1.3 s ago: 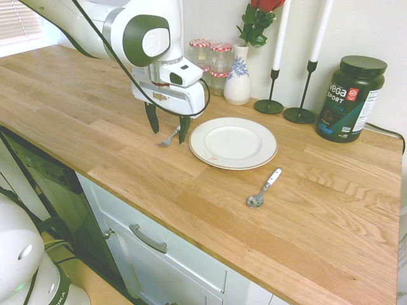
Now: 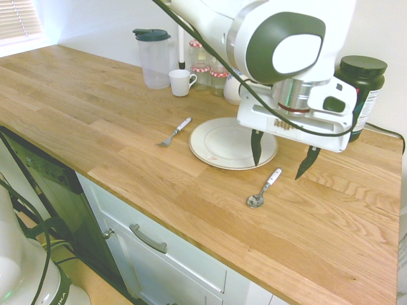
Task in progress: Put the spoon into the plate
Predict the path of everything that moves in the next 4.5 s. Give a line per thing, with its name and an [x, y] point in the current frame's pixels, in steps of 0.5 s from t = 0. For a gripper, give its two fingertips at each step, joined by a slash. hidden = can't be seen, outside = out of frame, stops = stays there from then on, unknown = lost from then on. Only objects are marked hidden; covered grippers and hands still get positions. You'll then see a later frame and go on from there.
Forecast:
white-handled spoon: [265, 188] [265, 188] [265, 188] [265, 188] [265, 188] [269, 186] [244, 144] [224, 140] [220, 143] [218, 144]
gripper: [294, 171]/[258, 159] [299, 185]/[265, 174] [296, 185]/[264, 173] [286, 183]/[260, 172] [279, 179]/[268, 174] [279, 176]/[278, 175] [270, 127]/[268, 126] [238, 128]/[237, 128] [234, 132]/[233, 132] [232, 133]/[231, 132]

